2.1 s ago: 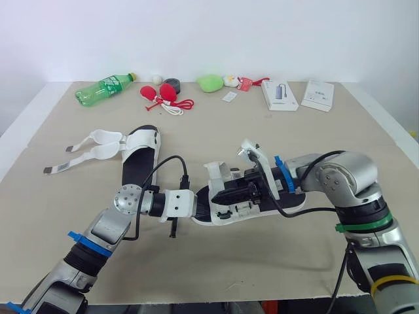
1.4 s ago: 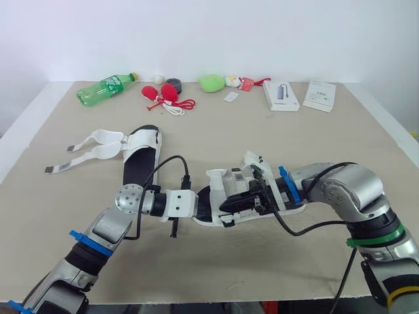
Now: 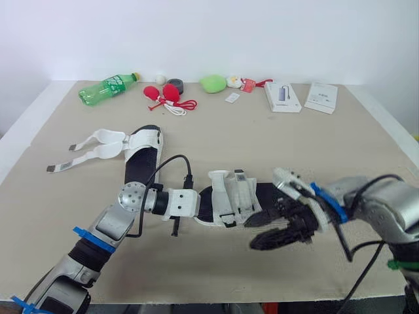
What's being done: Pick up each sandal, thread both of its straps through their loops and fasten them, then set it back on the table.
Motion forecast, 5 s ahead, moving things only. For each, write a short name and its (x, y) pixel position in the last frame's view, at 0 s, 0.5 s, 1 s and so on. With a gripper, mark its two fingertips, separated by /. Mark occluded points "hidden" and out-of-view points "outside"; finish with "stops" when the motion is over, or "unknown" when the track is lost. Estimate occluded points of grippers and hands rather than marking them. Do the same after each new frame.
right gripper: (244, 224)/(249, 246) (236, 223)/(231, 241) (234, 217)/(226, 235) (229, 218)/(225, 227) (236, 245)/(236, 248) (239, 262)/(240, 265) (257, 254)/(261, 283) (234, 223)/(248, 245) (229, 227)/(238, 238) (227, 231)/(230, 234) (221, 204)/(222, 213)

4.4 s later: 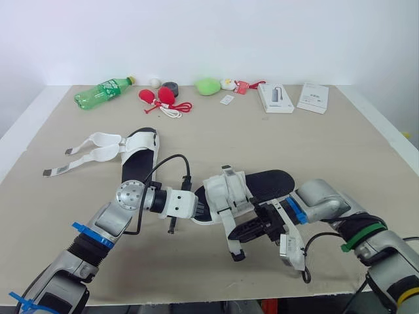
black and white sandal: (242, 196) (241, 194) (241, 191) (240, 189) (240, 189) (239, 190) (238, 191) (236, 192) (235, 192) (231, 195) (226, 197)
left gripper: (209, 209)/(209, 213) (210, 208)/(210, 212) (210, 208)/(210, 212) (211, 208)/(211, 212) (211, 208)/(211, 212) (208, 205)/(208, 208) (205, 201)/(204, 204) (201, 199)/(200, 201) (198, 203)/(196, 205) stops
right gripper: (228, 236)/(231, 239) (222, 210)/(224, 217) (217, 183)/(216, 196) (211, 156)/(209, 175) (211, 151)/(209, 162) (220, 144)/(218, 158) (231, 137)/(229, 156) (240, 133)/(238, 157) (240, 147)/(241, 173) (228, 159)/(238, 185) (226, 173)/(231, 179)

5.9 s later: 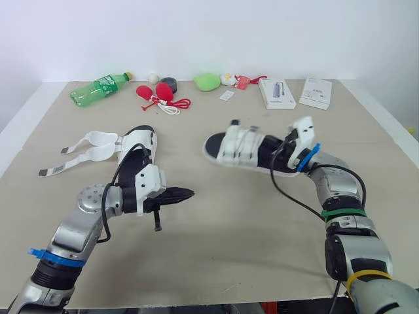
black and white sandal: (252, 151) (290, 147) (288, 146) stops
black and white sandal: (133, 158) (133, 158) (133, 158) (133, 158) (133, 158) (133, 158) (133, 158) (132, 159) (138, 169) (178, 201) (182, 201)
left gripper: (194, 192)/(194, 194) (202, 181)/(202, 183) (203, 180)/(202, 182) (203, 179)/(202, 181) (178, 162)/(191, 176) (131, 157)/(162, 162) (123, 154)/(159, 155) (126, 153)/(158, 154) (140, 166)/(151, 171) (177, 209)/(186, 223) (181, 210)/(189, 233)
right gripper: (259, 143)/(259, 150) (295, 139)/(298, 145) (279, 137)/(279, 153) (264, 135)/(260, 160) (217, 146)/(221, 174) (195, 153)/(200, 179) (194, 143)/(194, 168) (195, 133)/(192, 156) (199, 137)/(196, 160) (214, 155)/(215, 179) (219, 177)/(220, 191)

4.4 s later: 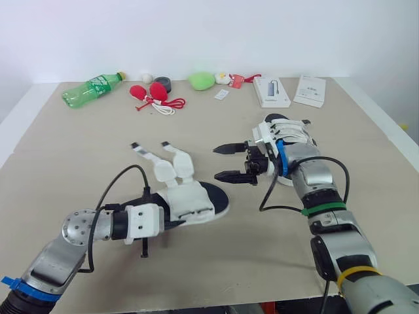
left gripper: (177, 209)/(185, 221) (180, 210)/(188, 231) (183, 211)/(191, 241) (176, 187)/(183, 222) (159, 162)/(173, 183) (177, 166)/(177, 169) (183, 143)/(172, 156) (190, 162)/(181, 171) (196, 180)/(191, 186) (202, 199)/(200, 201) (189, 190)/(183, 208)
right gripper: (213, 150)/(214, 177) (218, 172)/(219, 188) (223, 194)/(224, 200) (223, 199)/(224, 202) (221, 195)/(222, 198) (222, 199)/(223, 202) (222, 201)/(223, 204) stops

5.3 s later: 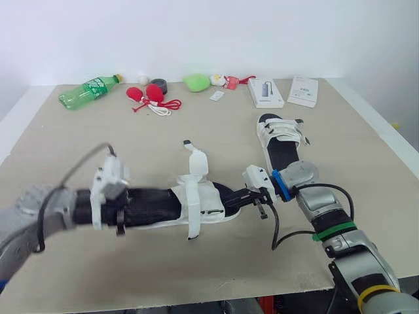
left gripper: (172, 196)/(172, 211) (189, 219)/(198, 237) (196, 227)/(199, 234) (194, 204)/(195, 206) (195, 197)/(195, 199) (199, 204)/(198, 206) (201, 203)/(200, 205) (200, 204)/(200, 206) (201, 206)/(200, 208) (200, 213)/(200, 215) (202, 195)/(202, 197)

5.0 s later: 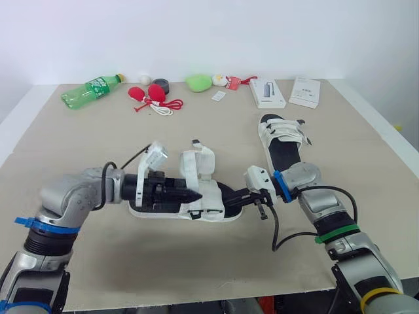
left gripper: (202, 195)/(202, 197) (202, 201)/(202, 203) (202, 207)/(202, 209) (201, 212)/(202, 218) (196, 216)/(203, 229) (192, 221)/(203, 240) (197, 240)/(201, 248) (198, 259)/(197, 262) (197, 264)/(194, 270) (198, 249)/(190, 265) (199, 235)/(187, 259)

